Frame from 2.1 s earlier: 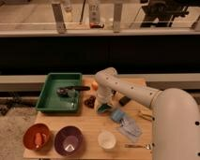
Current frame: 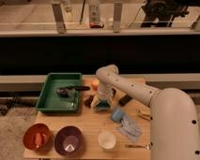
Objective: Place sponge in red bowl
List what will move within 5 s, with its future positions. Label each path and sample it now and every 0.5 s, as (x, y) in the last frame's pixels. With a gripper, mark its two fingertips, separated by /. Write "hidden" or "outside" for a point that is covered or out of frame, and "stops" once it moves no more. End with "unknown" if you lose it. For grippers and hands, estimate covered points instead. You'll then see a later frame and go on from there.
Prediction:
green and blue sponge: (102, 106) (102, 106) (102, 106) (104, 105) (105, 104) (101, 100) (96, 98) (94, 98) (92, 98) (90, 97) (88, 97)
robot's right gripper: (111, 105)/(92, 107) (111, 106)/(92, 107) (111, 105)/(93, 107) (108, 106)/(97, 107) (104, 105)/(102, 105) (100, 100)/(99, 101) (94, 97)/(93, 97) (93, 94)/(92, 94) (93, 90)/(92, 91) (92, 88)/(90, 89) (88, 91)/(84, 93)

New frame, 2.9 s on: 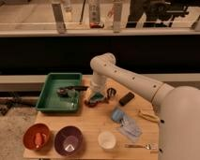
green and blue sponge: (97, 98) (95, 98) (93, 98) (91, 97) (89, 97) (87, 97) (85, 97) (83, 97) (81, 97) (79, 97) (77, 97)
robot's right gripper: (94, 98)/(93, 98) (93, 94)/(92, 95) (93, 91)/(92, 91) (92, 89)/(91, 89) (91, 89)/(85, 92) (88, 92)/(84, 94) (84, 93)/(77, 97) (78, 96)/(77, 96) (77, 95)/(76, 96) (76, 96)/(75, 97) (74, 97)/(73, 98)

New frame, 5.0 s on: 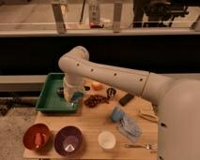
green and blue sponge: (77, 97) (74, 100) (71, 103) (68, 106) (65, 109) (62, 112) (59, 115) (56, 119) (53, 122) (50, 125) (47, 128)
robot's right gripper: (74, 97)/(73, 98) (72, 99)/(70, 99) (67, 100)/(66, 101) (62, 103)/(60, 104) (59, 106)/(57, 107) (54, 110)/(53, 111) (52, 115)/(50, 116) (50, 120)/(48, 121) (48, 124)/(46, 125) (45, 127)/(43, 128) (42, 129)/(41, 130)

